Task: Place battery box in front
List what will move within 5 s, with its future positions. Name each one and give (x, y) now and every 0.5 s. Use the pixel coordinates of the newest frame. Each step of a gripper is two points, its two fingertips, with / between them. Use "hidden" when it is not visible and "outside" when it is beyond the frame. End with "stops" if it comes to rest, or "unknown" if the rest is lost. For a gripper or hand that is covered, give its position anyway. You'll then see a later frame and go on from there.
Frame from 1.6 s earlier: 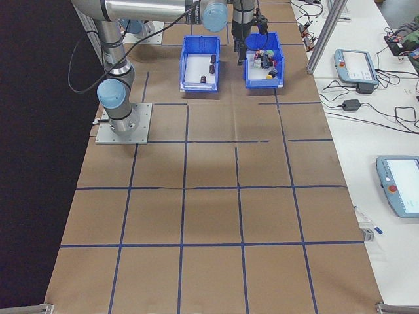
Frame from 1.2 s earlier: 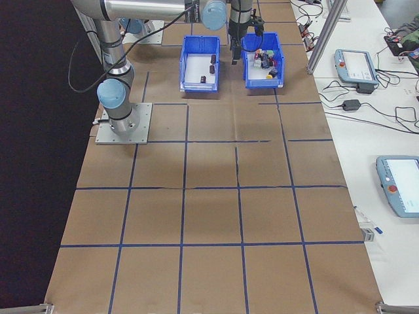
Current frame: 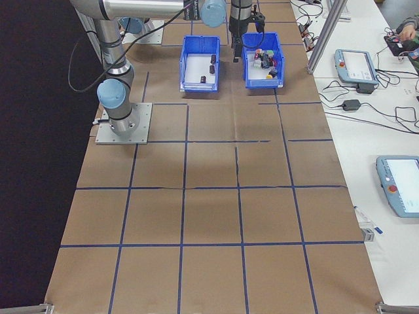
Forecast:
robot's left gripper: outside outside outside/(208, 3) (184, 11)/(199, 17) (177, 32)/(193, 34) (176, 42)/(191, 43) (177, 48)/(193, 49) (180, 53)/(192, 53) (180, 54)/(192, 54) (183, 57)/(188, 57) (182, 60)/(182, 60)
robot's right gripper: (234, 49)/(235, 62) (241, 47)/(246, 60) (251, 43)/(260, 55) (247, 37)/(259, 46) (240, 37)/(256, 42) (242, 39)/(259, 41) (242, 44)/(258, 45) (238, 49)/(252, 50) (240, 53)/(246, 54) (244, 53)/(245, 53) (247, 51)/(248, 51)

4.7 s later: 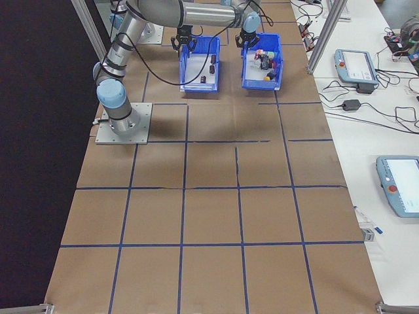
blue bin with black batteries: (200, 63) (203, 58) (206, 52) (209, 46) (221, 43) (233, 40) (244, 38) (253, 47) (261, 55) (260, 58) (260, 61)
blue bin with colourful push buttons: (262, 61) (267, 61) (273, 61) (278, 62) (273, 74) (269, 85) (264, 95) (255, 98) (246, 100) stops
robot's left gripper: (183, 59)/(185, 59) (182, 60)/(182, 60) (185, 56)/(185, 56) (192, 41)/(192, 41) (205, 33)/(205, 33) (211, 32)/(211, 32) (225, 32)/(225, 32) (238, 46)/(238, 46) (241, 55)/(243, 55) (235, 56)/(251, 55) (234, 49)/(250, 47)
robot's right gripper: (245, 53)/(246, 53) (248, 51)/(249, 51) (254, 51)/(254, 51) (259, 54)/(259, 54) (262, 59)/(262, 59) (256, 74)/(256, 74) (237, 87)/(238, 87) (224, 90)/(225, 90) stops

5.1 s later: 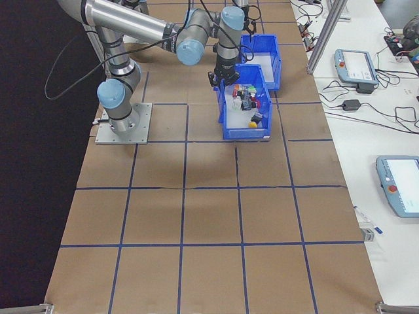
blue bin with colourful push buttons: (244, 102) (235, 98) (225, 95) (216, 91) (210, 83) (204, 75) (202, 71) stops
robot's left gripper: (233, 44)/(249, 42) (225, 14)/(239, 16) outside outside stops
robot's right gripper: (221, 92)/(221, 92) (211, 91)/(212, 91) (203, 88)/(204, 88) (196, 81)/(197, 81) (190, 74)/(191, 74) (186, 67)/(187, 67) (185, 62)/(186, 62) (179, 61)/(192, 60) (178, 59)/(193, 58) (183, 51)/(199, 50) (193, 45)/(210, 45)

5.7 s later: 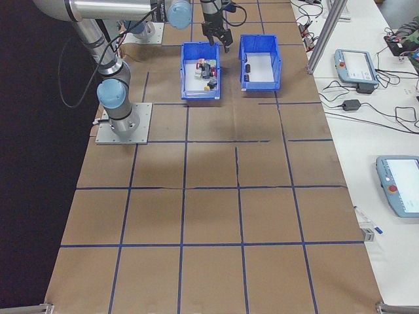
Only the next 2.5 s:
robot's right gripper: (213, 46)/(227, 53) (221, 49)/(226, 60) (223, 48)/(224, 61) stops

